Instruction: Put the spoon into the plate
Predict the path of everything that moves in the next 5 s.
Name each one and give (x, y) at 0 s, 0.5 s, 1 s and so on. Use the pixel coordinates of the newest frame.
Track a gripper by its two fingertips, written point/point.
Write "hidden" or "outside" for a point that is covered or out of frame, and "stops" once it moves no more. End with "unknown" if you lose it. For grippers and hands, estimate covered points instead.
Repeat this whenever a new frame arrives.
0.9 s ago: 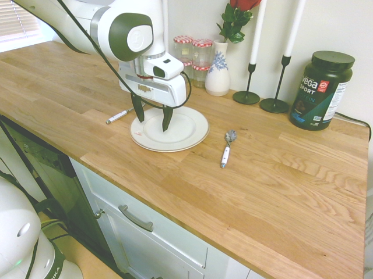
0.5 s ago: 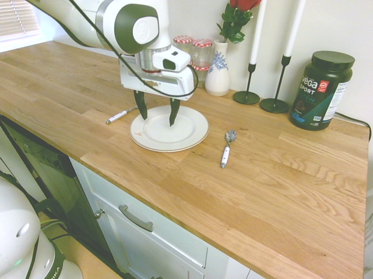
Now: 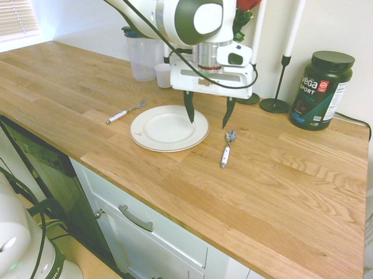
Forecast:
white-handled spoon: (228, 149) (228, 149) (228, 149) (229, 148) (230, 146) (205, 127) (181, 111) (165, 116) (159, 120) (164, 122) (168, 124)
robot gripper: (192, 123)/(223, 128) (205, 140)/(235, 147) (213, 150)/(235, 156) (218, 154)/(232, 157) (225, 154)/(230, 156) (198, 133)/(203, 135) (172, 116)/(177, 118) (157, 120)/(162, 122) (151, 124)/(156, 126) (154, 121)/(160, 123) (156, 113)/(164, 115)

